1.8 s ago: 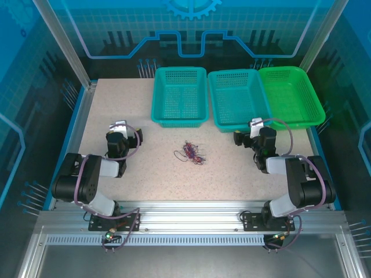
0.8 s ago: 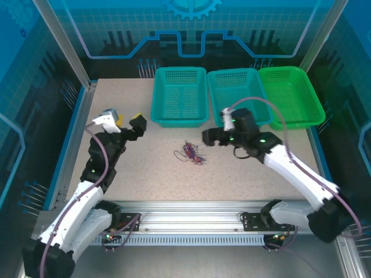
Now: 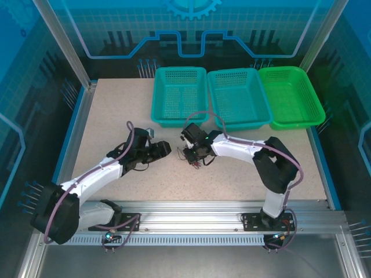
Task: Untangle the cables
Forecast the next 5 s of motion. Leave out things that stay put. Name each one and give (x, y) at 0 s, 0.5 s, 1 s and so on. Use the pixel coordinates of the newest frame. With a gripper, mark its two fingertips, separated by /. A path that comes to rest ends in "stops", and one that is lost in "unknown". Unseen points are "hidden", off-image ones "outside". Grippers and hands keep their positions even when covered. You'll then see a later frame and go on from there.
black cable: (188, 155) (192, 146) (197, 138) (196, 134) (190, 140) (183, 144) (174, 147) (162, 150) (156, 151) (168, 117) (180, 93)
black cable: (193, 156) (199, 146) (204, 139) (210, 139) (223, 152) (232, 161) (235, 165) (241, 171) (235, 169) stops
black cable: (194, 157) (199, 146) (204, 138) (210, 139) (224, 152) (233, 162) (235, 166) (241, 172) (235, 170) stops
white cable: (192, 155) (193, 145) (197, 138) (203, 137) (218, 151) (227, 159) (231, 162) (239, 167) (232, 165) stops
white cable: (194, 156) (197, 145) (201, 138) (207, 138) (221, 152) (230, 160) (234, 164) (242, 169) (235, 166) stops
red cable: (194, 158) (199, 145) (204, 138) (210, 138) (225, 153) (234, 162) (236, 167) (241, 173) (235, 171) stops
red cable: (194, 158) (200, 147) (205, 139) (210, 140) (225, 154) (234, 164) (235, 168) (241, 174) (234, 172) stops
robot's left gripper: (159, 153)/(169, 149) (169, 139)/(179, 148) (169, 130)/(173, 131) (193, 124)/(193, 124) (161, 123)/(161, 123) (170, 146)/(171, 146) (163, 144)/(163, 144) (134, 141)/(134, 141) (148, 146)/(149, 146) (157, 86)/(158, 86) (173, 55)/(173, 55)
robot's right gripper: (190, 157)/(191, 156) (197, 149)/(198, 149) (204, 138)/(205, 138) (201, 130)/(202, 130) (233, 140)/(234, 140) (226, 161)/(233, 161) (216, 159)/(228, 156) (248, 159)/(249, 159) (225, 149)/(233, 149) (219, 140)/(235, 141) (220, 134)/(240, 134)

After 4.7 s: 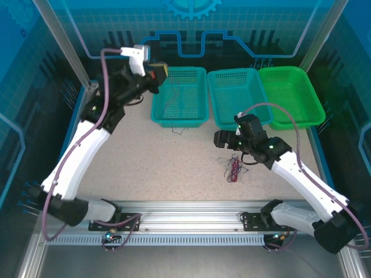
black cable: (173, 103) (185, 86) (184, 105) stops
black cable: (235, 168) (235, 168) (235, 168) (229, 161) (223, 153) (216, 149) (208, 148) (205, 148) (207, 143) stops
black cable: (234, 169) (234, 169) (234, 169) (229, 162) (224, 154) (217, 151) (209, 149) (207, 149) (209, 145) stops
white cable: (231, 164) (231, 164) (231, 164) (222, 157) (213, 150) (205, 148) (198, 149) (196, 149) (195, 145) stops
white cable: (235, 166) (235, 166) (235, 166) (227, 158) (219, 149) (211, 146) (203, 147) (201, 145) (202, 142) stops
red cable: (234, 170) (234, 170) (234, 170) (229, 162) (224, 153) (217, 150) (210, 149) (208, 148) (210, 144) stops
red cable: (234, 171) (234, 171) (234, 171) (229, 163) (224, 155) (218, 151) (210, 151) (208, 150) (210, 146) stops
robot's left gripper: (166, 67)/(166, 67) (175, 63)/(175, 63) (168, 77)/(180, 77) (185, 127)/(196, 136) (180, 141)/(192, 158) (173, 137)/(185, 154) (184, 138)/(188, 142) (192, 138)/(195, 141) (184, 132)/(186, 135) (189, 134)/(190, 136) (196, 138)/(197, 140)
robot's right gripper: (218, 137)/(237, 139) (221, 134)/(241, 135) (230, 140)/(250, 145) (228, 166)/(243, 170) (225, 158)/(226, 158) (212, 153)/(213, 153) (207, 150)/(207, 149) (204, 149)/(205, 148) (208, 144)/(208, 143) (206, 143)/(207, 143) (204, 145)/(205, 144)

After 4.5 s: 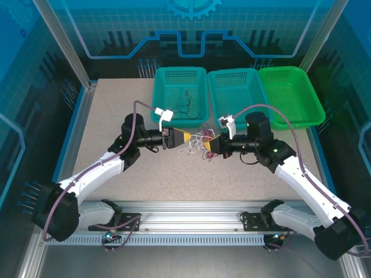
black cable: (208, 143) (209, 143) (210, 143) (220, 148) (237, 158) (226, 143) (217, 142) (216, 140) (213, 147) (183, 142) (168, 138)
black cable: (210, 145) (211, 145) (213, 145) (223, 151) (241, 162) (231, 145) (222, 143) (220, 144) (224, 156) (192, 150) (173, 147)
white cable: (193, 144) (193, 144) (192, 144) (186, 145) (175, 147) (188, 174) (191, 180) stops
white cable: (202, 141) (204, 141) (205, 140) (216, 144) (237, 153) (226, 135) (215, 134) (214, 134) (222, 152) (194, 151) (176, 148)
red cable: (210, 144) (212, 144) (213, 144) (223, 151) (241, 163) (233, 146) (222, 144) (221, 144) (225, 157) (194, 151) (175, 149)
red cable: (211, 146) (212, 146) (213, 146) (223, 152) (241, 164) (232, 148) (222, 146) (220, 146) (223, 156) (191, 151) (172, 148)
robot's left gripper: (189, 134)/(191, 136) (196, 138)/(197, 140) (199, 139)/(199, 139) (175, 126)/(175, 126) (175, 131)/(175, 131) (190, 148)/(197, 152) (200, 133)/(209, 152) (213, 133)/(213, 133) (188, 132)/(189, 133) (157, 123)/(158, 123) (157, 130)/(157, 130)
robot's right gripper: (206, 143)/(206, 143) (204, 145)/(205, 144) (204, 144)/(205, 143) (247, 144)/(249, 145) (241, 157)/(242, 158) (231, 136)/(232, 137) (218, 136)/(219, 136) (217, 138)/(219, 137) (237, 165)/(244, 166) (255, 166)/(257, 166) (197, 153)/(210, 155)

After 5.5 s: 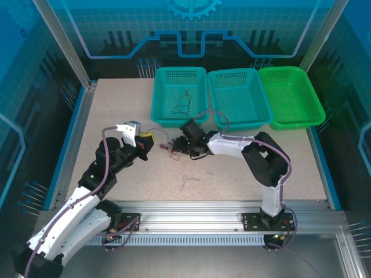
black cable: (165, 141) (170, 142) (164, 134) (154, 112) (143, 90) (157, 93) (179, 103) stops
black cable: (172, 148) (210, 151) (242, 157) (236, 156) (230, 154) (230, 155) (231, 156) (221, 155) (210, 154) (199, 152) (197, 152)
white cable: (173, 149) (209, 150) (239, 156) (235, 156) (231, 155) (231, 156) (231, 158) (223, 156) (214, 154) (205, 152) (204, 151)
red cable: (174, 151) (213, 154) (245, 159) (240, 158) (235, 158) (235, 159) (237, 160) (228, 156) (218, 151) (208, 147) (207, 146)
red cable: (170, 148) (208, 152) (240, 157) (234, 157) (228, 156) (228, 157) (229, 159) (220, 157) (210, 155) (199, 153) (198, 153)
robot's left gripper: (153, 134)/(153, 134) (122, 135)/(123, 135) (108, 135)/(108, 135) (110, 125)/(111, 124) (116, 63)/(117, 63) (152, 38)/(152, 38) (171, 78)/(183, 79) (166, 86)/(181, 96) (176, 144)/(184, 151) (181, 148)/(187, 154) (188, 153)/(188, 153)
robot's right gripper: (176, 147)/(185, 150) (221, 151)/(221, 151) (263, 160)/(264, 160) (257, 154)/(258, 154) (239, 152)/(240, 152) (239, 154)/(239, 154) (241, 155)/(241, 155) (227, 152)/(227, 152) (214, 147)/(214, 147) (210, 144)/(210, 144) (208, 143)/(208, 143)

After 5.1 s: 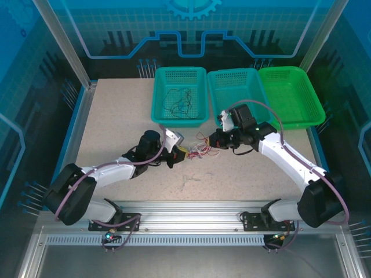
black cable: (197, 152) (197, 152) (195, 153) (187, 151) (150, 137) (147, 139) (146, 141) (147, 142) (153, 143) (176, 144) (190, 144)
white cable: (191, 180) (191, 180) (191, 180) (190, 179) (185, 178) (182, 176) (182, 176) (182, 176) (186, 173) (209, 156) (210, 154)
white cable: (203, 151) (239, 161) (236, 167) (231, 173) (225, 184) stops
red cable: (206, 146) (242, 160) (240, 168) (235, 176) (228, 183) stops
red cable: (198, 153) (233, 161) (231, 167) (224, 170) (191, 158) (174, 151) (173, 152) (173, 152) (188, 153) (231, 150) (227, 145)
robot's left gripper: (187, 153)/(188, 153) (171, 145)/(171, 145) (174, 146)/(174, 147) (172, 143)/(172, 143) (125, 122)/(126, 122) (129, 125)/(130, 125) (129, 131)/(130, 131) (129, 132)/(129, 132) (125, 135)/(125, 135) (124, 141)/(124, 141) (151, 135)/(160, 136)
robot's right gripper: (209, 143)/(209, 143) (252, 153)/(252, 153) (230, 152)/(242, 153) (221, 163)/(231, 162) (242, 165)/(243, 165) (206, 150)/(218, 149) (176, 151)/(189, 151) (171, 146)/(183, 148) (188, 148)/(188, 148) (239, 147)/(239, 147) (232, 132)/(232, 132)

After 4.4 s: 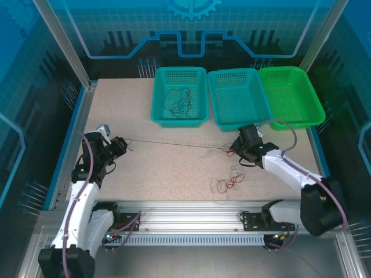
black cable: (174, 144) (188, 144) (203, 144) (209, 141) (217, 147) (217, 150) (224, 149) (224, 149) (219, 152) (204, 151) (177, 144)
white cable: (209, 156) (210, 154) (212, 153) (213, 153) (230, 146) (239, 161) (235, 158) (234, 158) (235, 160) (218, 161) (174, 162)
red cable: (231, 151) (227, 146) (223, 141) (222, 141) (242, 145) (249, 155) (241, 149) (241, 148) (247, 153) (227, 157) (167, 158)
robot's left gripper: (123, 141)/(123, 141) (148, 135)/(155, 136) (189, 146)/(195, 157) (209, 136)/(212, 145) (203, 135)/(204, 135) (188, 127)/(190, 129) (215, 145)/(220, 164) (226, 142)/(226, 142) (211, 140)/(211, 141) (187, 144)/(187, 144) (178, 127)/(179, 127)
robot's right gripper: (238, 147)/(238, 147) (233, 133)/(233, 134) (226, 130)/(226, 130) (224, 132)/(224, 132) (244, 135)/(244, 135) (256, 151)/(256, 151) (242, 138)/(242, 138) (242, 140)/(242, 140) (255, 154)/(256, 154) (252, 155)/(252, 155) (258, 158)/(260, 159)

